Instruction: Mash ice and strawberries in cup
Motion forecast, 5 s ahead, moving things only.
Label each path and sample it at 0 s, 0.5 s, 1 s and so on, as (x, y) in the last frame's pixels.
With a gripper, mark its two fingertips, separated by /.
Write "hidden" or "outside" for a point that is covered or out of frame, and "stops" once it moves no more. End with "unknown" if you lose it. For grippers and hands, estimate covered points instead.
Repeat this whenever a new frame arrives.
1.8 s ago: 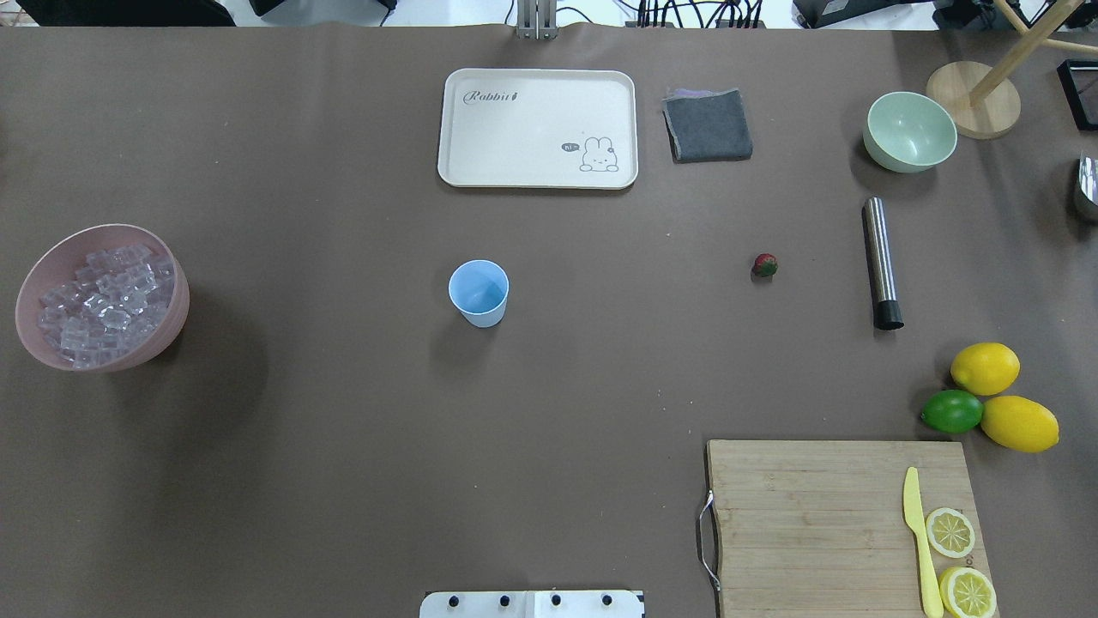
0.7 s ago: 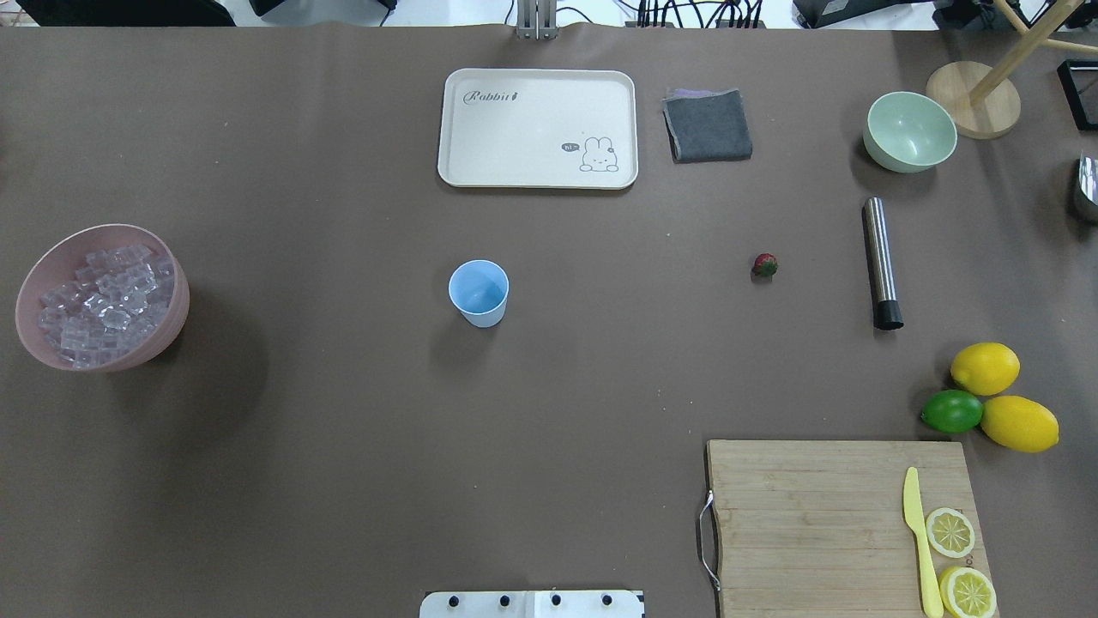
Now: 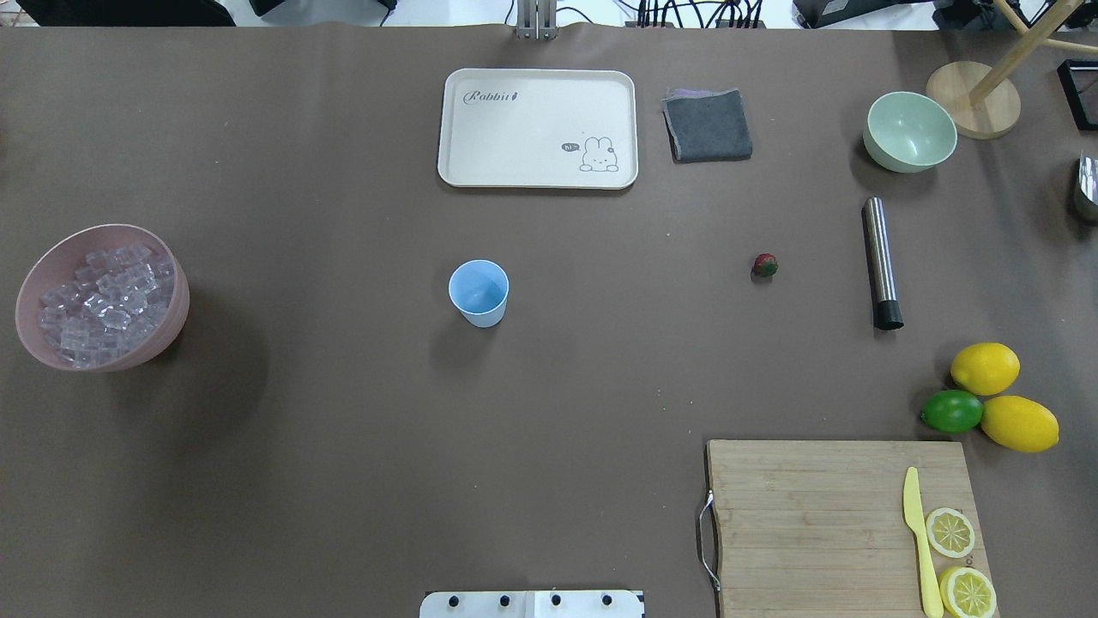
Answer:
robot's left gripper: outside outside outside outside outside outside outside/(37, 188) (66, 207)/(121, 230) (106, 243)/(156, 266) (123, 249)/(159, 266) (127, 250)/(162, 266)

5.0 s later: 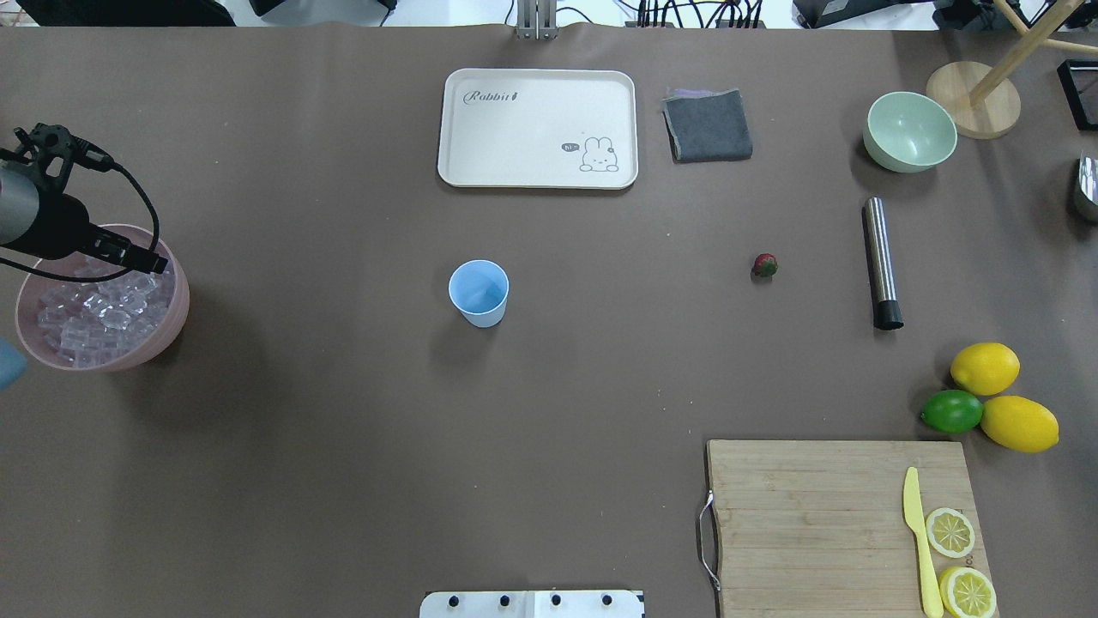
pink bowl of ice: (103, 297) (103, 297) (103, 297) (103, 297) (103, 297) (103, 297) (114, 294) (123, 291) stops
robot's left gripper: (127, 250)/(162, 266) (128, 251)/(163, 267) (131, 257)/(167, 272) (147, 266)/(160, 271) (153, 268)/(156, 269) (134, 257)/(171, 274) (135, 243)/(185, 266) (140, 238)/(190, 262) (141, 234)/(187, 265) (145, 234)/(188, 264) (154, 241)/(186, 263)

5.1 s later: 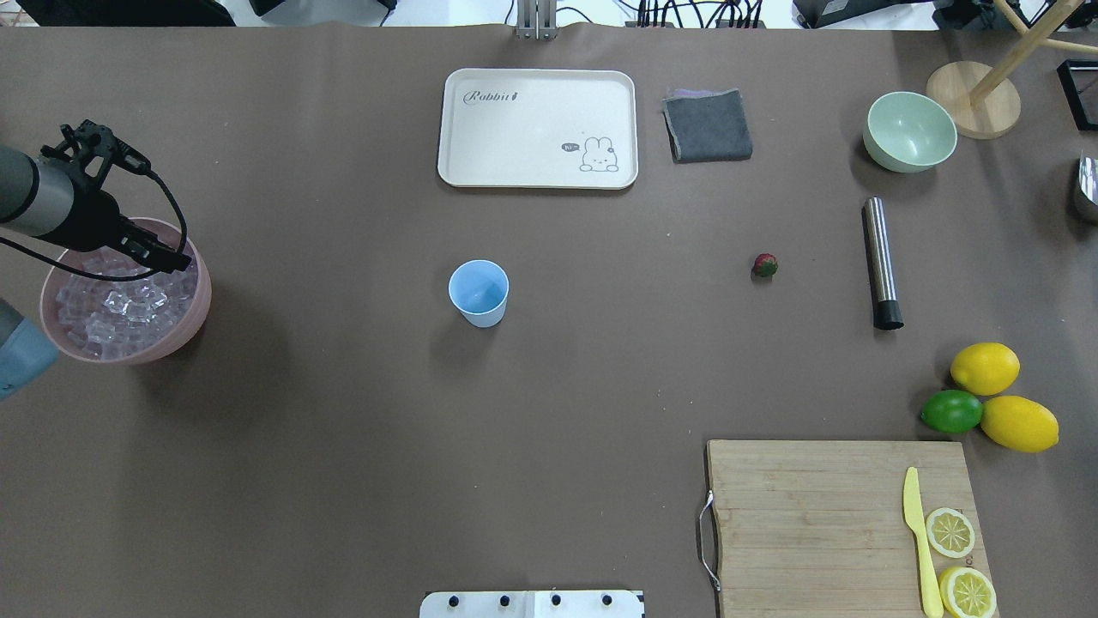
robot's left gripper: (154, 241)/(186, 263) (162, 247)/(182, 261) (168, 250)/(179, 258) (172, 253)/(176, 256) (142, 238)/(185, 267) (112, 253)/(159, 283) (111, 257)/(159, 284) (122, 264)/(164, 287) (128, 269)/(168, 291) (136, 275)/(171, 295) (141, 279)/(169, 295)

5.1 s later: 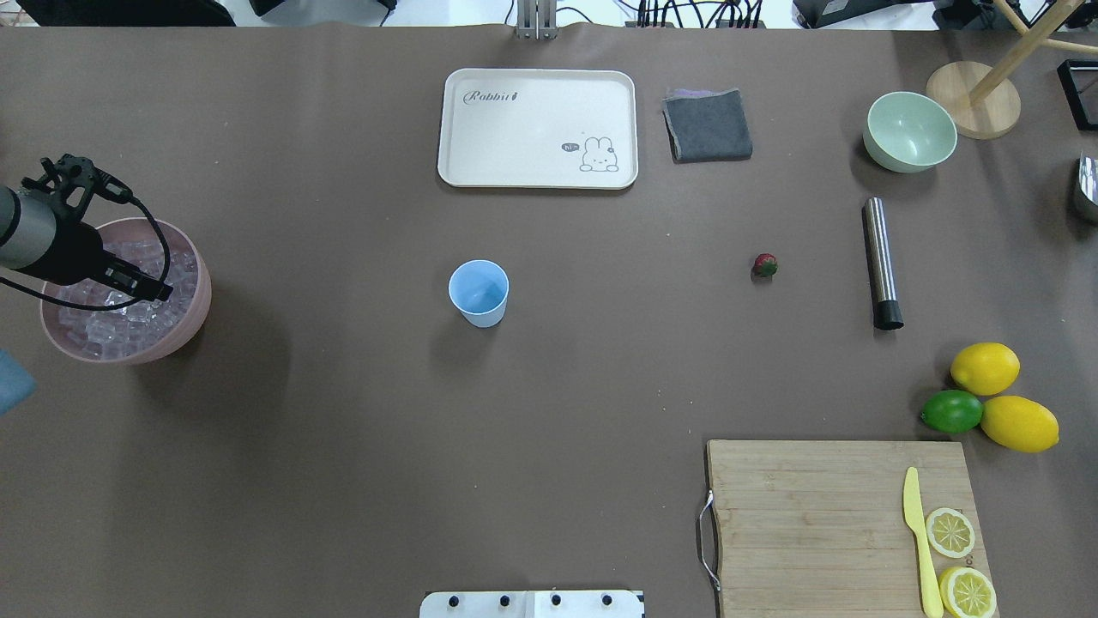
clear ice cube: (161, 297) (161, 297) (161, 297) (156, 268) (149, 231) (294, 196) (439, 247) (474, 277) (480, 288) hidden hidden
robot's left gripper: (142, 279)/(169, 294) (148, 283)/(165, 292) (150, 283)/(165, 292) (139, 266)/(155, 275) (132, 209)/(148, 217) (289, 185)/(305, 190) (438, 234)/(457, 239) (464, 266)/(483, 271) (468, 276)/(491, 282) (443, 263)/(499, 274) (372, 227)/(435, 235)

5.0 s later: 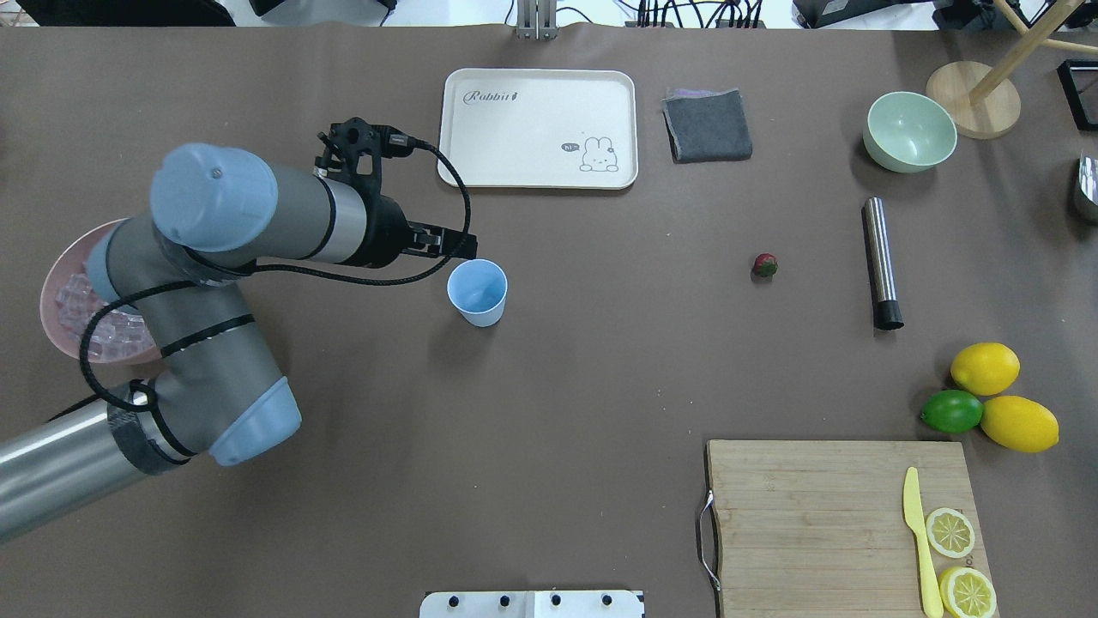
robot's left gripper: (370, 227)/(433, 235) (234, 236)/(302, 248) (112, 249)/(183, 261) (87, 255)/(156, 265) (97, 266)/(139, 276) (103, 269)/(136, 278) (94, 275)/(126, 284) (89, 279)/(121, 289) (93, 283)/(125, 293) (98, 284)/(128, 293) (103, 283)/(128, 291)

